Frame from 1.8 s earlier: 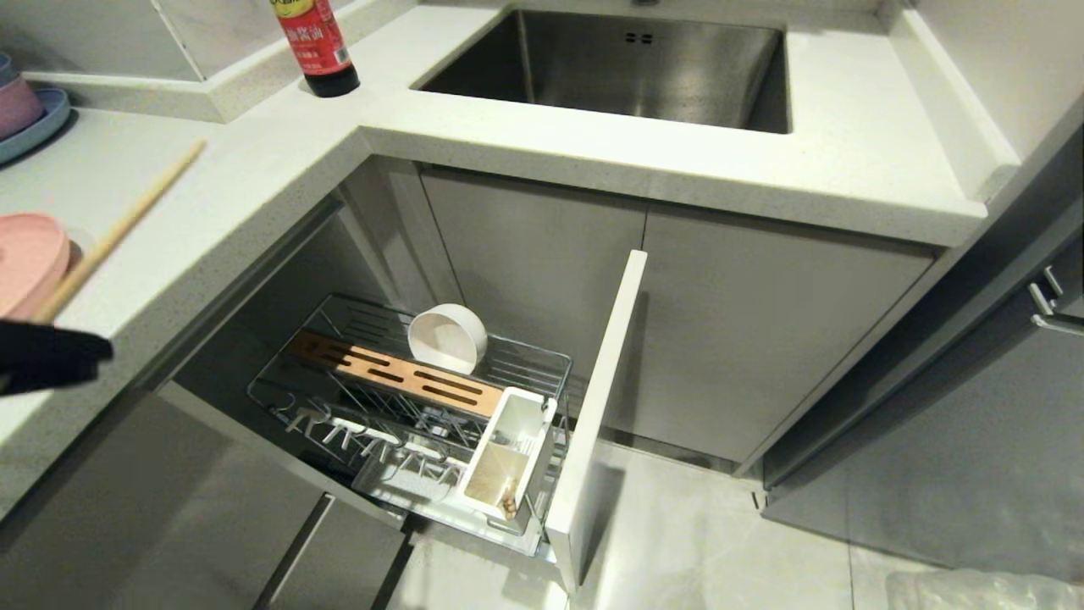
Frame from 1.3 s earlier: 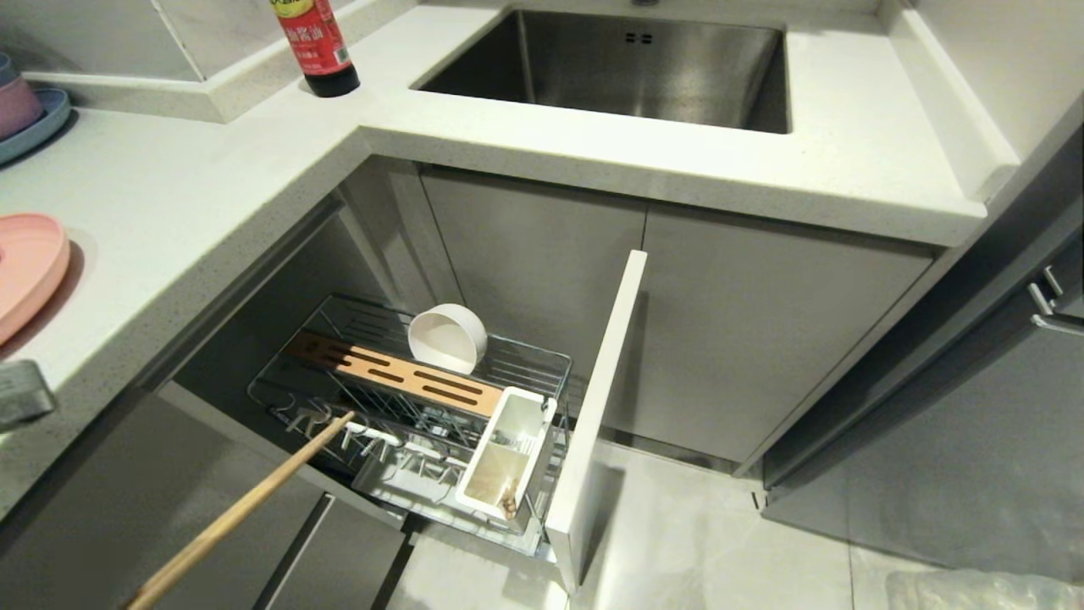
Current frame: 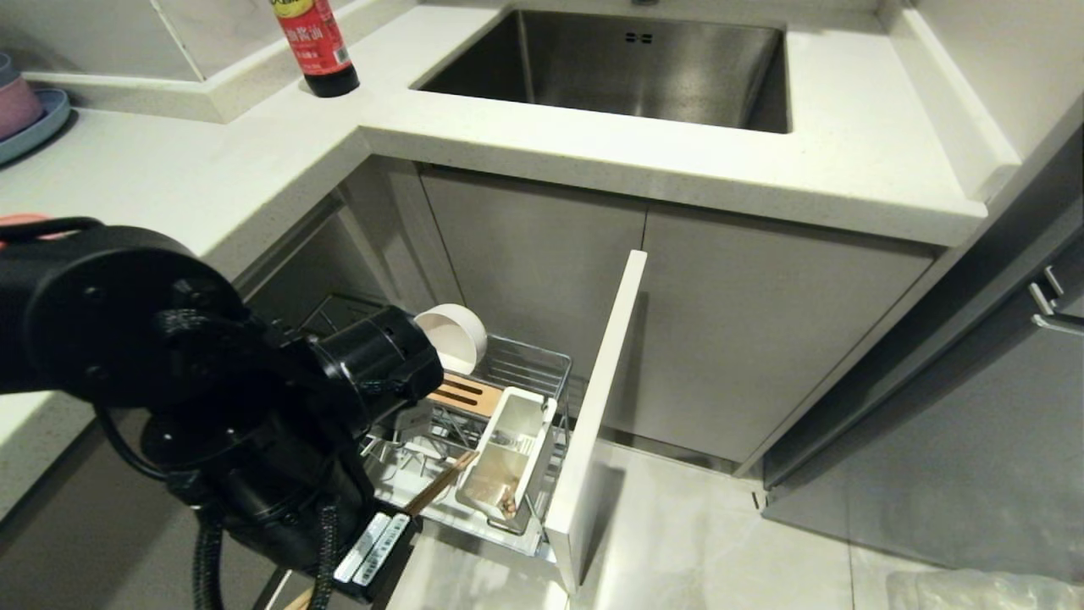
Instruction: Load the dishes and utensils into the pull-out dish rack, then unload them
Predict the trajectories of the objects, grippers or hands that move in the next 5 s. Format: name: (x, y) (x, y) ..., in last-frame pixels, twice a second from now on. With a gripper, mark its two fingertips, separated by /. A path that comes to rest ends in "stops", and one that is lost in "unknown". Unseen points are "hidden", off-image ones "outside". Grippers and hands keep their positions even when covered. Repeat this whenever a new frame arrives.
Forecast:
pair of wooden chopsticks: (376, 537) (403, 526) (396, 525) (391, 545) (408, 546) (440, 541) (442, 541) (452, 517) (460, 498) stops
robot's left gripper: (352, 572)/(364, 578) (381, 564)/(391, 568) (375, 559)/(386, 564) (353, 591)/(364, 597) (372, 591)/(383, 598) (414, 579)/(424, 584) (420, 561)/(429, 566) (425, 550)/(438, 557) (408, 534)/(461, 562) (380, 492)/(453, 528) (366, 453)/(379, 459)

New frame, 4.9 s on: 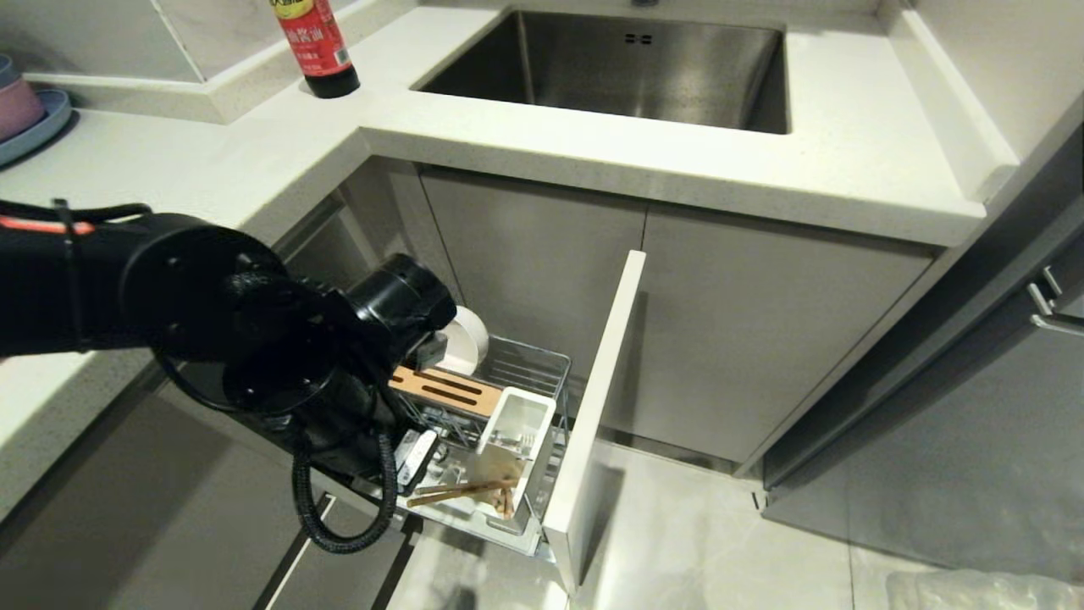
robot's left gripper: (361, 459)/(407, 480) (317, 381)/(319, 382) (123, 238)/(126, 237) outside outside outside outside outside outside outside outside

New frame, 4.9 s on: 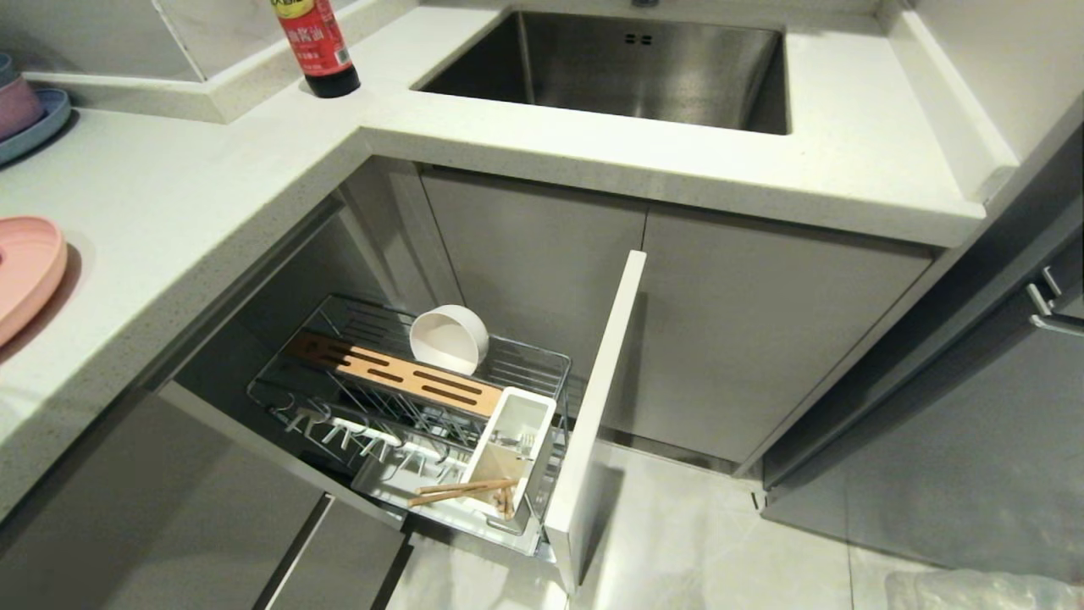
metal spoon: hidden hidden hidden hidden (3, 259) hidden hidden (102, 273) (172, 309) (277, 364) (383, 419)
robot's left gripper: outside outside outside outside outside outside outside (19, 291)/(21, 289) (120, 383)/(123, 383) (271, 416)/(274, 415) (372, 434)/(375, 434)

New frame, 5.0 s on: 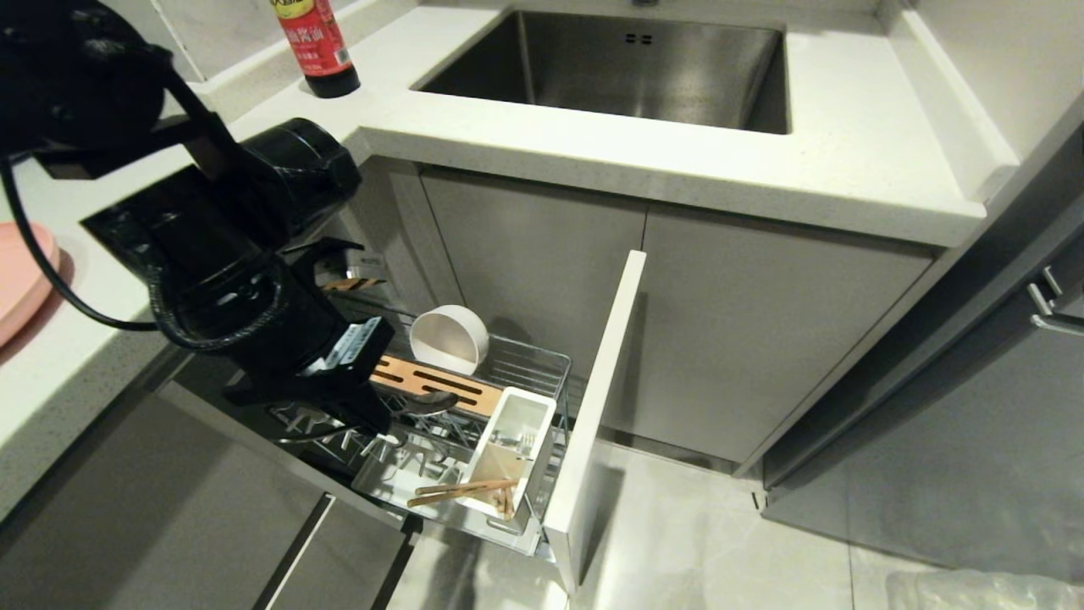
metal spoon: (383, 419) (422, 440) (454, 452) (472, 450) (484, 447) (492, 441) (495, 444) (487, 447) stops
robot's left gripper: (372, 434)/(375, 434) (422, 458)/(424, 458) (445, 466)/(448, 466) (466, 463)/(468, 463) (478, 460)/(480, 460) (488, 455)/(489, 455) (489, 456)/(491, 456) (480, 455)/(499, 454) (462, 451)/(516, 449) (440, 404)/(484, 401) (363, 337)/(365, 337)

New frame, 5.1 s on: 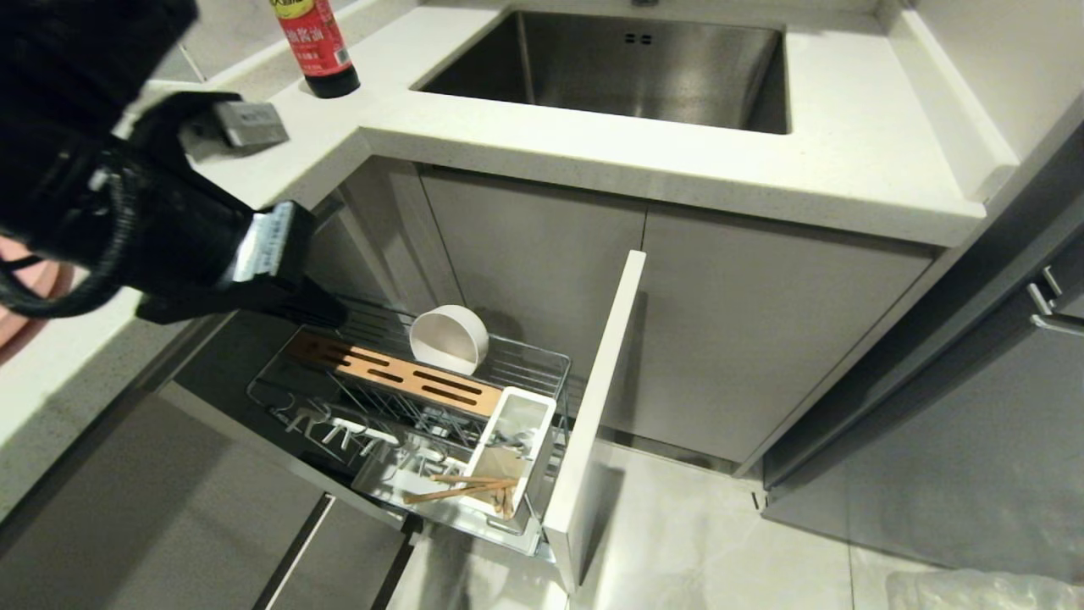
pink plate: (8, 285) (8, 285) (8, 285) (8, 285) (8, 285) (8, 285) (5, 281) (2, 243) (3, 200) (46, 183) (172, 217)
robot's left gripper: (333, 324)/(335, 324) (17, 213)/(20, 213) outside outside/(47, 204) outside/(88, 227) outside/(81, 234) (24, 256)/(34, 252) outside outside outside (143, 57)/(144, 52)

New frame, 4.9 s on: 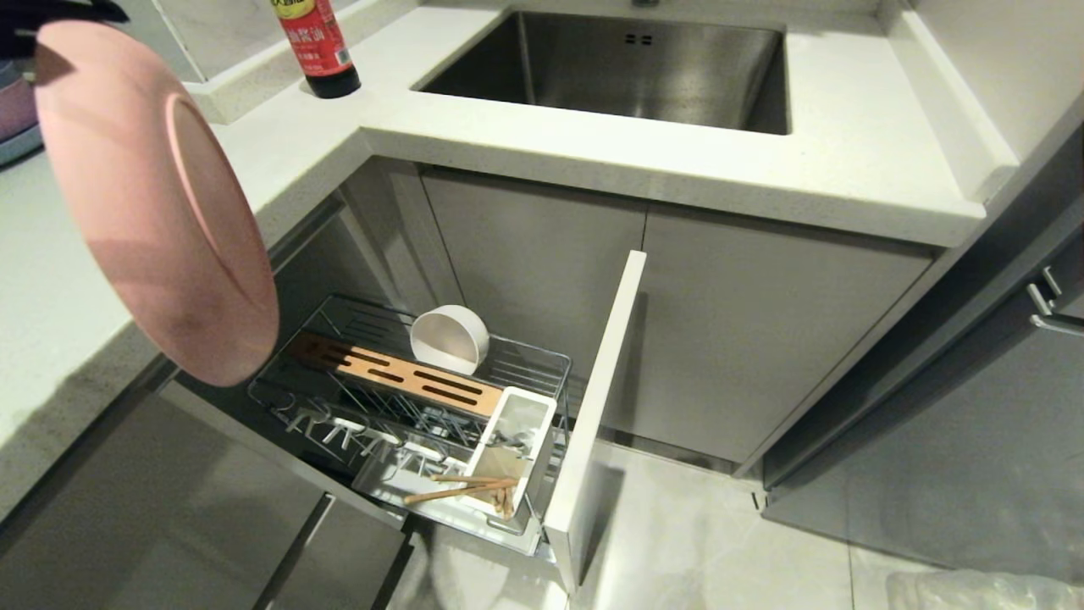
pink plate: (158, 205) (265, 297) (373, 390) (389, 383) (376, 378) (397, 373) (413, 373) (418, 380) (418, 385) (419, 391) (420, 396)
robot's left gripper: (118, 32)/(119, 26) (267, 216)/(268, 211) (330, 285)/(331, 281) (345, 296)/(346, 293) (336, 300)/(337, 297) (354, 303)/(355, 300) (361, 305)/(362, 302) (362, 318)/(363, 315) (363, 328)/(364, 325) (364, 337)/(364, 335) (365, 345)/(365, 343)

